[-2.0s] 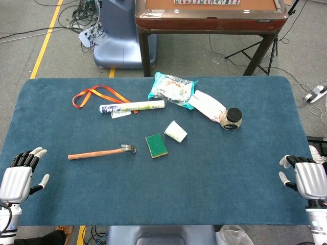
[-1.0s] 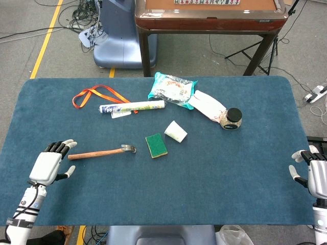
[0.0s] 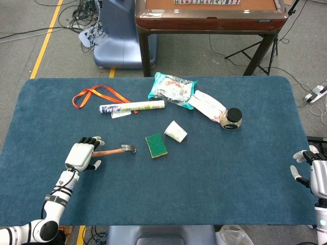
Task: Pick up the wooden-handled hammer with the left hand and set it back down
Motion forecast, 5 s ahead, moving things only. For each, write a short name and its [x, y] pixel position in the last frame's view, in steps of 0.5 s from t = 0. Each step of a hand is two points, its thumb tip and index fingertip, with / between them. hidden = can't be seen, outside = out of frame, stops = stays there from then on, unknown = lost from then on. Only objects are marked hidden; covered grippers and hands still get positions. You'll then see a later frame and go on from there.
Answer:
wooden-handled hammer: [104, 153] [104, 153] [104, 153] [104, 153] [104, 153] [104, 153] [104, 153] [104, 152] [103, 150] [104, 148] [107, 147]
left robot hand: [100, 161]/[104, 143] [105, 160]/[108, 143] [105, 159]/[107, 143] [107, 161]/[110, 145] [108, 160]/[111, 148] [108, 158]/[112, 148] [110, 157]/[112, 149] [111, 154]/[112, 147] [112, 152]/[113, 146] [114, 151]/[115, 144] [118, 149]/[120, 142]

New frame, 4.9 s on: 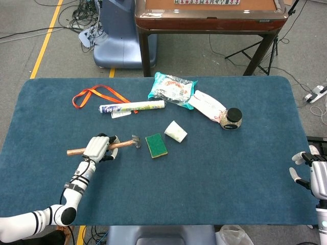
wooden-handled hammer: [105, 147] [114, 145] [123, 144] [126, 143] [129, 141] [129, 142] [127, 140] [127, 142] [127, 138] [106, 138] [104, 142]
left robot hand: [117, 149]/[119, 142] [124, 148]/[126, 141] [130, 148]/[134, 141] [135, 147]/[139, 141] [138, 145]/[142, 139] [138, 146]/[142, 140] [136, 143]/[139, 137] [137, 146]/[141, 140] [135, 142]/[139, 136] [115, 141]/[119, 135] [114, 146]/[117, 140]

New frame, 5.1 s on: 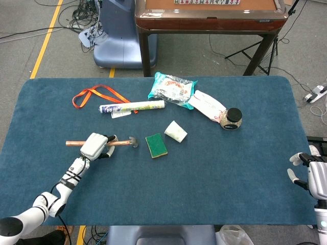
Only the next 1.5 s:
wooden-handled hammer: [104, 143] [105, 148] [106, 155] [106, 155]
left robot hand: [114, 146]/[117, 140] [112, 149]/[119, 129] [84, 148]/[89, 131] [59, 163]/[61, 146]
right robot hand: [289, 169]/[290, 160] [289, 170]/[290, 160] [286, 170]/[287, 161] [281, 172]/[282, 162]

